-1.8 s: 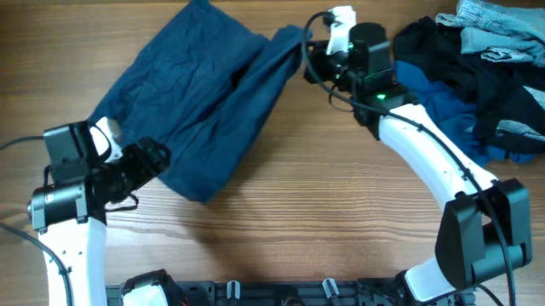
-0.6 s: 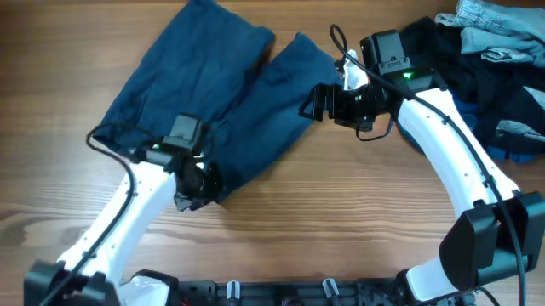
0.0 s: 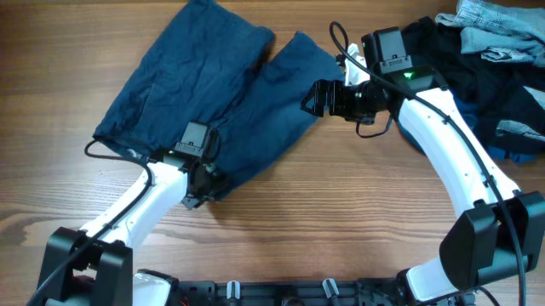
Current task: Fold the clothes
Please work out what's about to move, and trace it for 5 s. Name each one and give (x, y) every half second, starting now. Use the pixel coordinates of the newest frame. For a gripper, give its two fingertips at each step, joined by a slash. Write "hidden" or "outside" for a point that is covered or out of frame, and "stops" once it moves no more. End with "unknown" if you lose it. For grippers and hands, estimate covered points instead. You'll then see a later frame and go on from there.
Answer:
navy blue shorts: (216, 100) (216, 98) (216, 98) (217, 100) (224, 103) (238, 111) (250, 121) (253, 141) (243, 148) (230, 148) (229, 152)
robot's left gripper: (204, 195)/(217, 185) (199, 189)/(213, 178) (205, 172)/(206, 172) (189, 148)/(189, 148) (190, 148)/(190, 148) (192, 149)/(192, 149) (235, 180)/(235, 180) (238, 223)/(238, 223) (222, 212)/(222, 212) (220, 216)/(220, 216) (209, 226)/(233, 209)
robot's right gripper: (302, 106)/(337, 112) (302, 103)/(336, 109) (304, 101)/(339, 108) (306, 112)/(332, 127) (313, 115)/(341, 130) (329, 115)/(329, 116) (364, 107)/(364, 107) (382, 106)/(382, 106) (292, 69)/(292, 69) (265, 54)/(265, 54) (243, 42)/(243, 42)

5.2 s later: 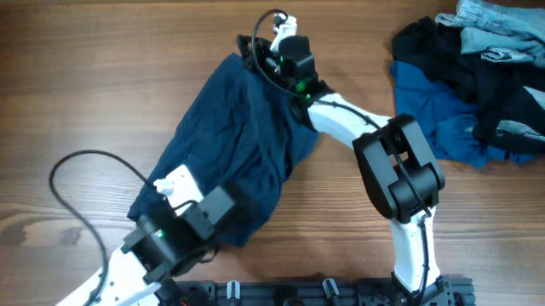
navy blue shorts: (229, 154) (232, 159) (232, 159) (232, 159) (231, 159) (221, 154) (182, 142) (171, 141) (165, 139) stops
robot's left gripper: (199, 219)/(229, 198) (240, 187)/(273, 183) (265, 172)/(296, 181) (255, 169)/(283, 184) (274, 165)/(274, 165) (220, 130)/(220, 130) (130, 109)/(133, 109) (107, 102)/(155, 88) (73, 102)/(120, 73) (68, 106)/(116, 76) (63, 105)/(112, 74)
robot's right gripper: (237, 38)/(242, 39) outside/(372, 7) (358, 20)/(385, 36) (365, 23)/(392, 39) (365, 26)/(393, 41) (365, 31)/(394, 46) (364, 37)/(393, 50) (330, 77)/(358, 83) (209, 172)/(231, 169) (183, 176)/(209, 176) (170, 171)/(170, 171)

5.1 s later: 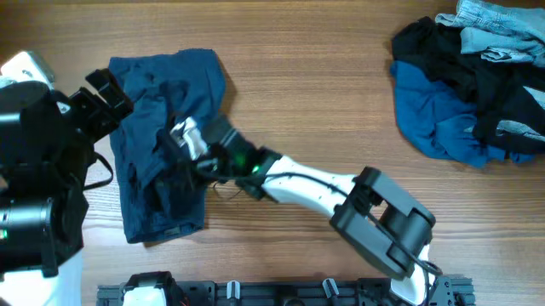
navy blue shorts: (165, 139) (162, 155) (162, 155) (161, 155) (185, 140) (239, 123) (268, 131) (274, 129) (274, 131) (272, 133) (270, 134)
robot's left gripper: (60, 104)/(110, 72) (57, 106)/(107, 74) (70, 109)/(118, 79) (76, 110)/(124, 81) (93, 115)/(137, 88) (166, 104)/(207, 88) (184, 107)/(225, 93) (214, 144)/(245, 141) (216, 145)/(244, 148) (222, 164)/(222, 164) (223, 164)/(223, 164)
robot's right gripper: (159, 183)/(159, 183) (130, 231)/(151, 211) (199, 99)/(226, 87) (199, 100)/(224, 96) (197, 100)/(199, 100) (311, 97)/(312, 97) (309, 106)/(328, 119) (347, 56)/(380, 71) (344, 60)/(376, 71) (300, 50)/(324, 50) (274, 73)/(294, 76)

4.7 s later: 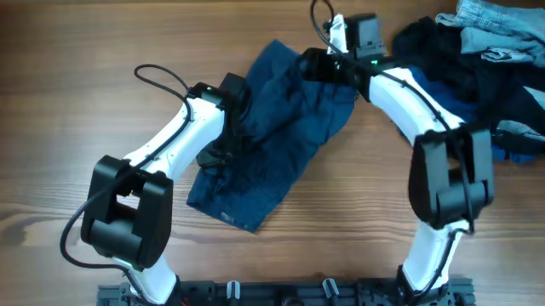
navy blue shorts: (271, 134) (269, 134) (267, 134) (269, 132) (271, 130) (272, 129) (271, 130) (274, 129) (265, 121) (247, 116) (244, 115)
robot's left gripper: (223, 165)/(223, 165) (224, 164)/(224, 164) (227, 165)/(227, 165) (227, 165)/(227, 165) (194, 145)/(221, 137) (268, 151)/(268, 151) (236, 182)/(236, 182) (224, 161)/(224, 161) (201, 127)/(202, 127) (178, 80)/(181, 77) (197, 116)/(207, 110)
robot's right gripper: (294, 64)/(312, 66) (275, 73)/(290, 75) (270, 56)/(270, 56) (255, 45)/(257, 46) (301, 10)/(331, 17) (310, 55)/(310, 55) (290, 72)/(290, 72) (321, 99)/(321, 99) (322, 122)/(322, 122) (283, 96)/(283, 96) (266, 73)/(268, 73)

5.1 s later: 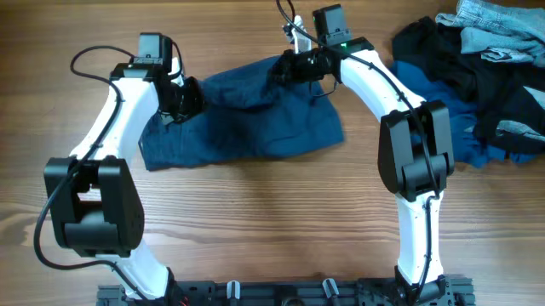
navy blue shorts: (244, 115) (242, 114) (242, 114) (242, 114) (242, 114) (243, 113) (243, 112) (243, 111) (242, 109) (258, 104) (284, 104)
robot's left gripper: (198, 112)/(206, 108) (173, 112)/(183, 105) (178, 109)/(178, 109) (178, 110)/(178, 110) (176, 126)/(176, 126) (175, 132)/(175, 132) (137, 141)/(160, 121) (140, 141)/(161, 117) (169, 131)/(170, 130) (210, 86)/(210, 86) (295, 96)/(295, 96)
robot's right gripper: (268, 75)/(268, 75) (237, 103)/(249, 98) (235, 106)/(243, 103) (228, 83)/(247, 76) (274, 56)/(303, 53) (277, 94)/(277, 94) (279, 87)/(279, 87) (278, 87)/(279, 87) (279, 89)/(279, 89) stops

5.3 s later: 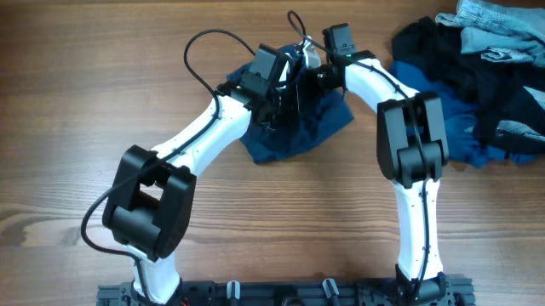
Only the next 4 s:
navy blue shorts: (288, 106) (290, 107) (296, 83) (298, 69) (298, 68) (306, 67) (317, 68) (322, 72) (327, 75)
robot's left gripper: (300, 104)/(300, 104) (301, 71)/(336, 70) (292, 19)/(324, 15) (304, 9)/(338, 6) (226, 46)/(259, 30) (214, 60)/(252, 47) (234, 70)/(272, 61) (234, 59)/(273, 53) (200, 65)/(237, 53)
robot's right gripper: (282, 91)/(282, 91) (338, 41)/(347, 46) (337, 45)/(348, 50) (336, 46)/(348, 51) (296, 38)/(316, 42) (318, 56)/(319, 56) (327, 70)/(345, 79) (356, 41)/(369, 47) (336, 73)/(336, 73)

